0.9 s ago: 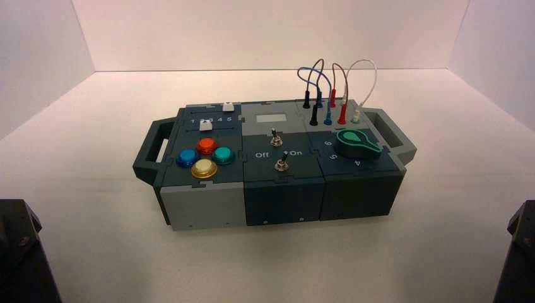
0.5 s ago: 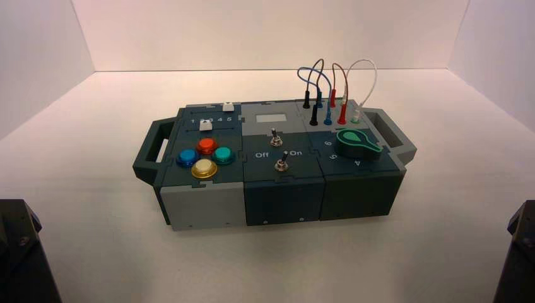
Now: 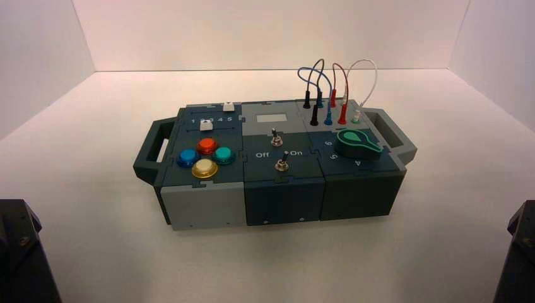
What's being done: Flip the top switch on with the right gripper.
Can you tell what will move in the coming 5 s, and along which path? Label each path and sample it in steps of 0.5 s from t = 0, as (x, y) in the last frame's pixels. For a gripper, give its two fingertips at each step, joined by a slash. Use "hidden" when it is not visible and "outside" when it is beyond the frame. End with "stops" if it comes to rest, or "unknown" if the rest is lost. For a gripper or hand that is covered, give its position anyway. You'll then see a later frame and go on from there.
left gripper: outside outside outside (121, 42)/(125, 39) (146, 109)/(151, 107) (152, 123)/(156, 121) (153, 134)/(158, 132) (159, 140)/(163, 138) (164, 140)/(168, 138) (167, 140)/(172, 138) (169, 139)/(173, 137)
right gripper: outside outside outside outside (385, 16)/(388, 21) (330, 44)/(334, 48) (281, 78)/(285, 81) (273, 91)/(277, 95) (263, 116)/(268, 119) (254, 137)/(259, 139) (248, 139)/(252, 141)

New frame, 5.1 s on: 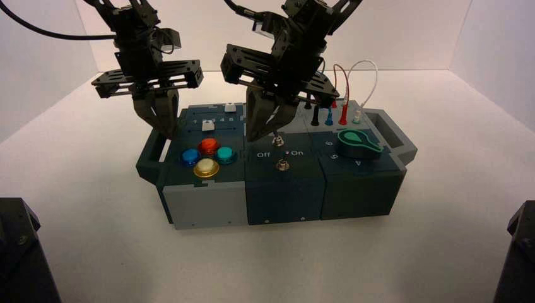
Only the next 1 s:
right gripper: (247, 140)/(251, 141) (256, 139)/(260, 141) (266, 137)/(270, 140)

